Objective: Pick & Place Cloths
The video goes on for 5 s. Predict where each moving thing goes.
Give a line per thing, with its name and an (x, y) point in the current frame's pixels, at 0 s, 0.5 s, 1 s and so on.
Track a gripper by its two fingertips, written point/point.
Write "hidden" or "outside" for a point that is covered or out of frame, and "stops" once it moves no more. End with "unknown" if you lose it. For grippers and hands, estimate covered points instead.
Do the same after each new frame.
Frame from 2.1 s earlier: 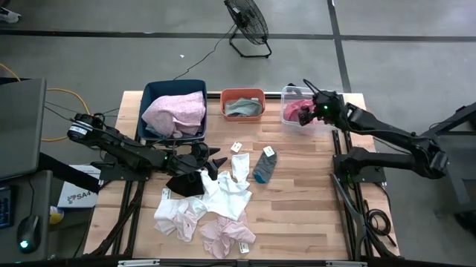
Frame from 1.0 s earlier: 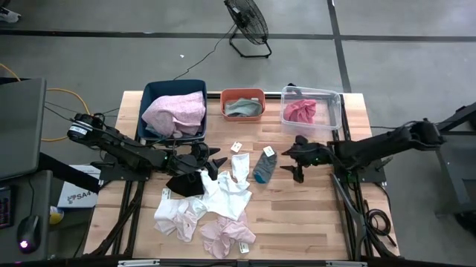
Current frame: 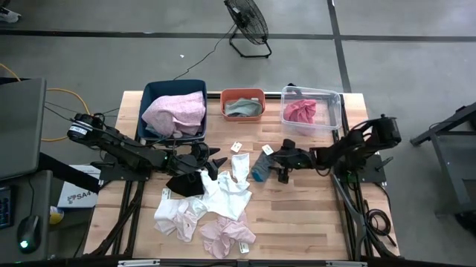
gray sock with blue toe: (263, 165) (263, 164) (262, 164) (260, 165) (256, 163) (252, 161) (248, 160) (245, 160) (244, 143) (244, 122) (243, 100)
robot's left gripper: (221, 150)/(227, 159) (221, 150)/(227, 159) (222, 152)/(228, 162) (230, 149)/(235, 161) (241, 146)/(246, 162) (247, 151)/(252, 168) (249, 161)/(250, 163) (249, 161)/(249, 161) (242, 126)/(242, 126) (238, 99)/(238, 99) (245, 92)/(245, 92)
robot's right gripper: (269, 166)/(271, 156) (271, 164)/(272, 158) (271, 164)/(271, 164) (264, 159)/(264, 159) (258, 158)/(258, 157) (257, 165)/(257, 165) (256, 160)/(256, 160) (256, 158)/(257, 149) (260, 151)/(266, 136) (261, 153)/(268, 138) (262, 159)/(269, 144)

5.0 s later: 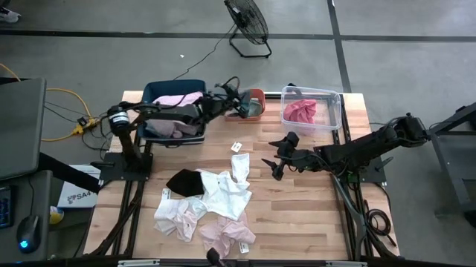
robot's left gripper: (245, 92)/(245, 92) (241, 97)/(241, 97) (239, 102)/(239, 102) (246, 96)/(255, 101) (240, 96)/(251, 102) (234, 102)/(245, 108) (236, 100)/(247, 106) (238, 104)/(249, 110) (239, 102)/(250, 108) (239, 98)/(250, 105) (230, 96)/(240, 104)

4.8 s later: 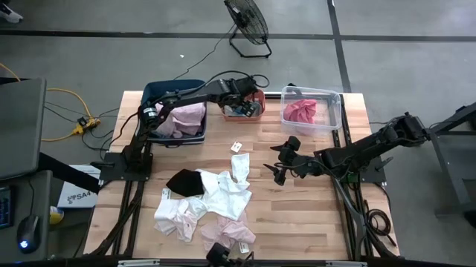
robot's left gripper: (233, 98)/(244, 106) (226, 94)/(237, 103) (237, 91)/(241, 94) (239, 102)/(239, 103) (235, 94)/(235, 94) (234, 95)/(234, 95) (238, 98)/(238, 98) (232, 116)/(232, 116) (231, 130)/(231, 130) (217, 151)/(217, 151) (195, 168)/(196, 168)
robot's right gripper: (264, 164)/(270, 149) (264, 164)/(270, 149) (264, 164)/(270, 149) (265, 164)/(271, 149) (265, 164)/(271, 149) (265, 164)/(271, 149) (265, 164)/(271, 149) (269, 166)/(274, 151) (271, 171)/(276, 156) stops

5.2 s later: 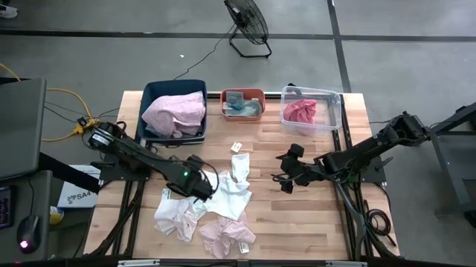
black sock: (186, 182) (186, 182) (187, 182) (191, 183) (192, 180) (212, 162) (230, 151) (244, 148) (252, 151) stops
robot's left gripper: (190, 170)/(192, 172) (178, 171)/(188, 179) (182, 176)/(192, 183) (188, 179)/(190, 180) (190, 175)/(190, 175) (210, 158)/(210, 158) (223, 145)/(223, 146) (245, 142)/(245, 142) (251, 148)/(251, 148) (251, 149)/(251, 149) (249, 146)/(251, 152)
robot's right gripper: (272, 174)/(276, 159) (272, 174)/(276, 159) (272, 174)/(276, 159) (272, 174)/(276, 159) (272, 174)/(276, 159) (264, 174)/(268, 158) (258, 170)/(262, 152) (252, 163)/(256, 146) (249, 162)/(252, 146) (250, 157)/(250, 153) (251, 155)/(251, 155)

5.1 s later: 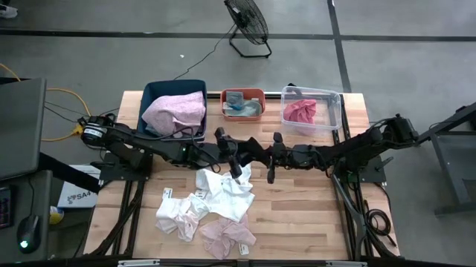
black sock: (253, 151) (255, 139) (260, 116) (254, 106) (244, 99) stops
robot's left gripper: (247, 142)/(251, 151) (236, 129)/(245, 142) (225, 129)/(234, 142) (225, 131)/(234, 143) stops
robot's right gripper: (251, 155)/(251, 155) (257, 144)/(257, 144) (260, 123)/(260, 123) (253, 100)/(253, 100) (243, 95)/(243, 95) (242, 101)/(242, 101) (244, 100)/(246, 98) (240, 103)/(248, 97) (248, 93)/(255, 86) (252, 92)/(252, 92) (248, 94)/(248, 94)

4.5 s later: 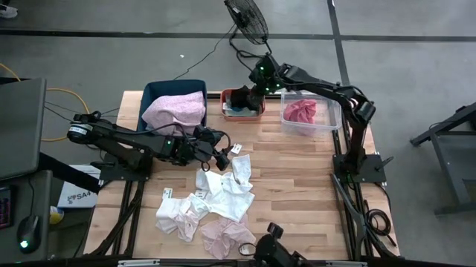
white sock: (241, 171) (241, 171) (241, 171) (241, 171) (241, 171) (241, 171) (241, 171) (241, 171) (241, 170) (241, 169) (241, 161)
robot's right gripper: (252, 92)/(252, 92) (248, 94)/(248, 94) (249, 102)/(249, 102) (248, 110)/(248, 109) (255, 112)/(255, 112) (257, 156)/(257, 156) (253, 176)/(252, 174) (247, 178)/(245, 167) (247, 173)/(247, 163) (247, 165)/(247, 164) (248, 153)/(248, 153)

